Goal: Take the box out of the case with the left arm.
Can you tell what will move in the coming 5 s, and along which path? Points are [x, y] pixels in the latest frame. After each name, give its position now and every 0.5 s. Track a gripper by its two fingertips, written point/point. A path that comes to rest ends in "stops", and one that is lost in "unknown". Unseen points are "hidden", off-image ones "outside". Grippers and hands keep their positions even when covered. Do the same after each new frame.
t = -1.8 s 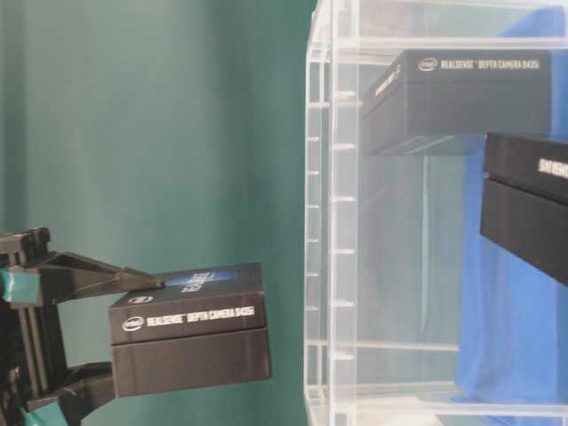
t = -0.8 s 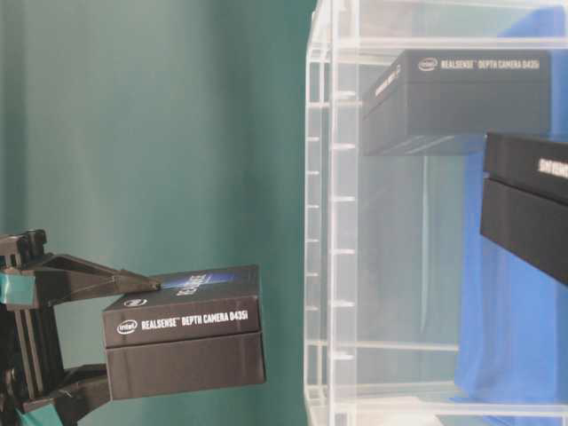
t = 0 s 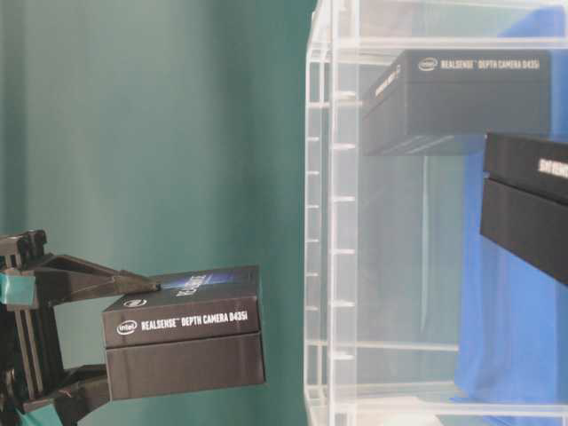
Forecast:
black RealSense camera box: [185, 333] [173, 354] [170, 391] [182, 405] hidden hidden hidden hidden [529, 415] stops
robot's left gripper: [160, 357]/[150, 292] [154, 367]/[145, 295] outside/[108, 371] outside/[80, 416] outside outside outside outside outside/[423, 424] outside/[219, 424] outside

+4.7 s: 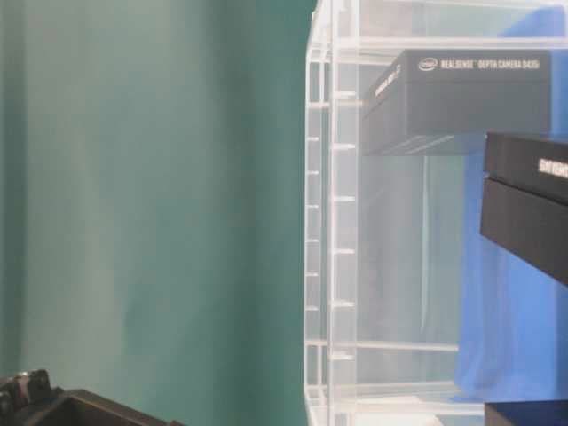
robot's left gripper: outside outside outside outside outside outside outside [212, 372]/[198, 262] [222, 255]/[202, 147] [287, 190]/[269, 81] [302, 175]/[282, 69]

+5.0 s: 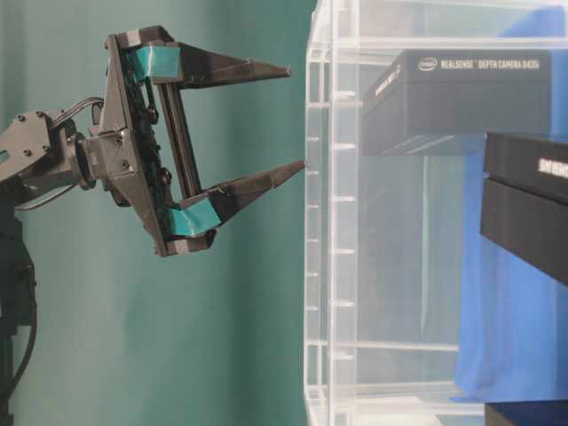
black RealSense camera box: [456, 103] [456, 103] [456, 103] [456, 103] [456, 103] [456, 104] [457, 105] [457, 107] [455, 111] [445, 112] [390, 116]
robot's left gripper: [302, 175]/[282, 70] [308, 171]/[288, 66] [308, 172]/[288, 67] [313, 175]/[295, 70] [353, 172]/[335, 70] [379, 168]/[358, 69] [417, 167]/[396, 68] [436, 173]/[419, 75] [427, 151]/[415, 86] [428, 151]/[415, 85] [350, 162]/[341, 97]

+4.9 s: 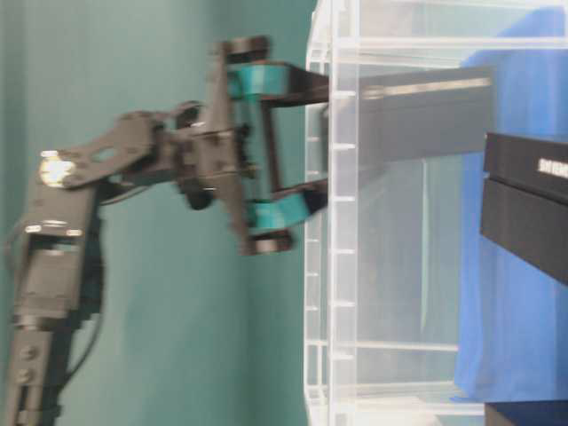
black RealSense camera box: [410, 118] [321, 110] [232, 103] [164, 97] [165, 97] [159, 85] [134, 55] [127, 42] [304, 39] [471, 52] [488, 58]
robot's left gripper: [385, 163]/[376, 97] [243, 150]/[228, 86] [168, 143]/[146, 79] [169, 146]/[148, 81] [168, 146]/[147, 82] [169, 147]/[148, 81] [143, 109]/[115, 22] [90, 79]/outside [263, 91]/outside [479, 108]/outside [526, 109]/outside

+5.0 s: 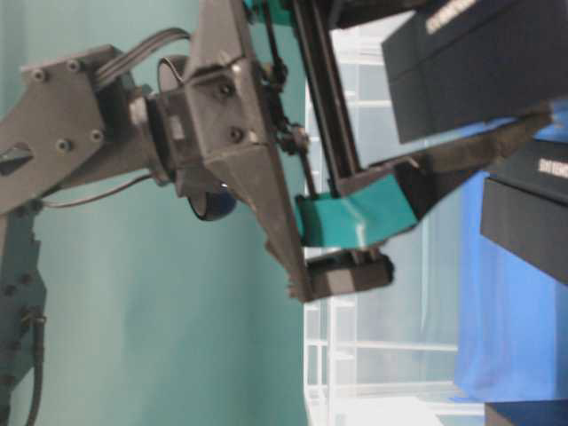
black RealSense camera box: [488, 58] [497, 55] [531, 58] [538, 59] stops
robot's left gripper: [526, 109]/outside [547, 104]/outside [565, 141]/outside [557, 141]/outside [314, 106]/outside [253, 109]/outside [262, 274]/[229, 101] outside outside outside outside

